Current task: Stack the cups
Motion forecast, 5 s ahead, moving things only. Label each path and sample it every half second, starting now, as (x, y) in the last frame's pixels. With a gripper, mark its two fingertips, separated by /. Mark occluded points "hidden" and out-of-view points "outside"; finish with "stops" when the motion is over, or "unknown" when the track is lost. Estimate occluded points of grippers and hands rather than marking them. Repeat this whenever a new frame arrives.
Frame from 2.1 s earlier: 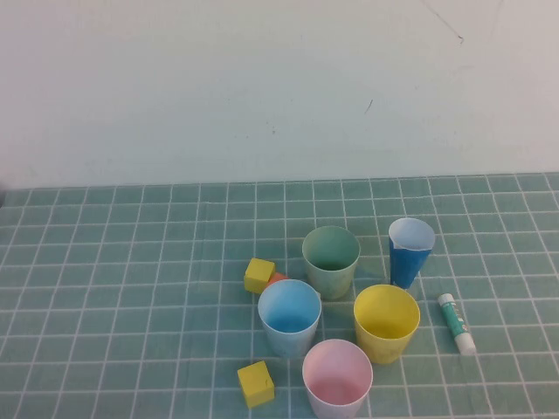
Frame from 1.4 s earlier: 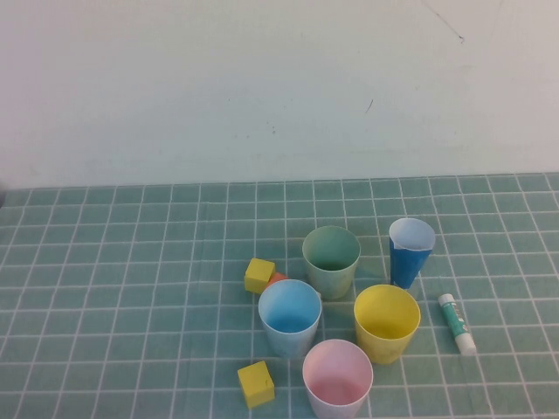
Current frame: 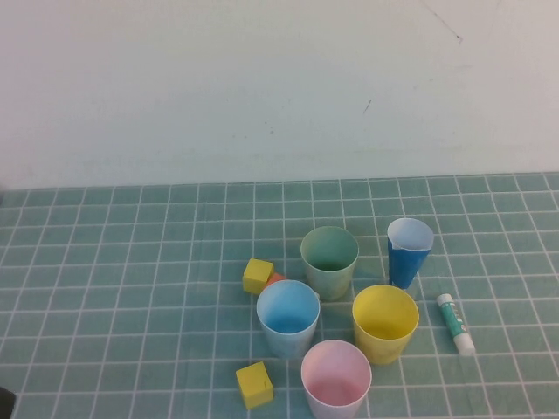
light blue cup: (289, 318) (289, 318) (289, 318) (289, 318) (289, 317) (293, 310) (315, 306) (339, 360) (338, 371) stops
robot's left gripper: (4, 397)/(4, 397) (80, 316)/(80, 316) (209, 289)/(209, 289) (244, 292)/(269, 306) (258, 305)/(287, 317) (270, 281)/(271, 281) (305, 293)/(305, 293) (311, 325)/(316, 328) (292, 236)/(321, 252) (286, 196)/(289, 197) (249, 205)/(249, 205)

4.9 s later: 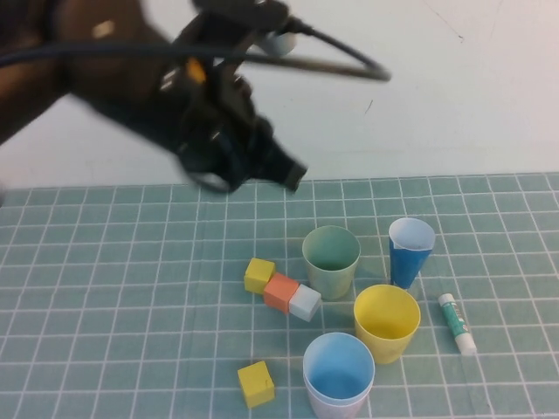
green cup: (331, 261) (331, 261) (331, 261) (331, 261) (331, 261) (331, 261) (323, 191) (373, 215) (391, 291) (386, 316) (386, 316)
robot's left gripper: (269, 172)/(269, 173) (98, 327)/(99, 327) (64, 369)/(65, 369) (59, 380)/(60, 380) (57, 385)/(57, 385) (49, 400)/(49, 401) (49, 401)/(49, 401) (57, 388)/(57, 388) stops
robot's right gripper: outside outside (425, 192)/(425, 192) (359, 202)/(370, 183) (337, 241)/(350, 220) (336, 249)/(342, 241) (333, 172)/(334, 171) (406, 231)/(407, 229) (402, 268)/(403, 267) (404, 281)/(414, 269) (402, 297)/(421, 280)

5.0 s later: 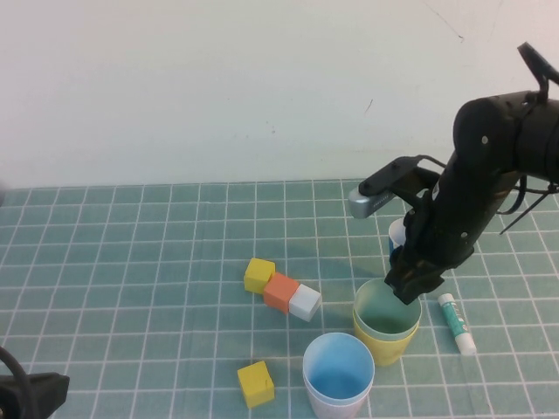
green cup: (386, 316) (390, 327) (444, 282) (410, 298) (351, 334) (339, 358) stops
yellow cup: (386, 325) (389, 335) (438, 292) (404, 308) (348, 343) (338, 366) stops
robot's left gripper: (60, 388)/(60, 388) (58, 394)/(58, 394) (57, 394)/(57, 394) (57, 395)/(57, 395) (49, 410)/(49, 410) stops
robot's right gripper: (402, 297)/(421, 280) (398, 329)/(409, 321) (454, 270)/(455, 268) (396, 289)/(397, 287) (356, 317)/(360, 309) (368, 270)/(370, 266) (510, 269)/(510, 269) outside outside outside outside

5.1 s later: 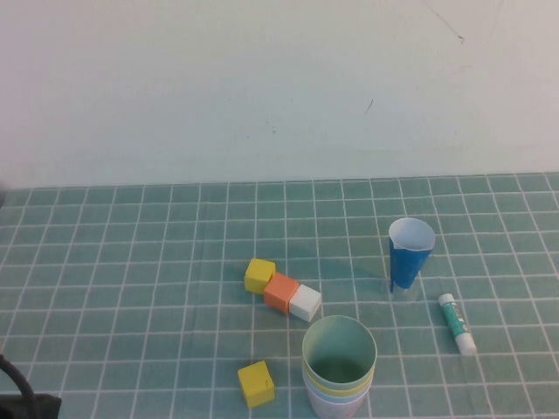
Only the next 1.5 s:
robot's left gripper: (49, 410)/(49, 410) (49, 411)/(49, 411) (5, 390)/(5, 390) outside

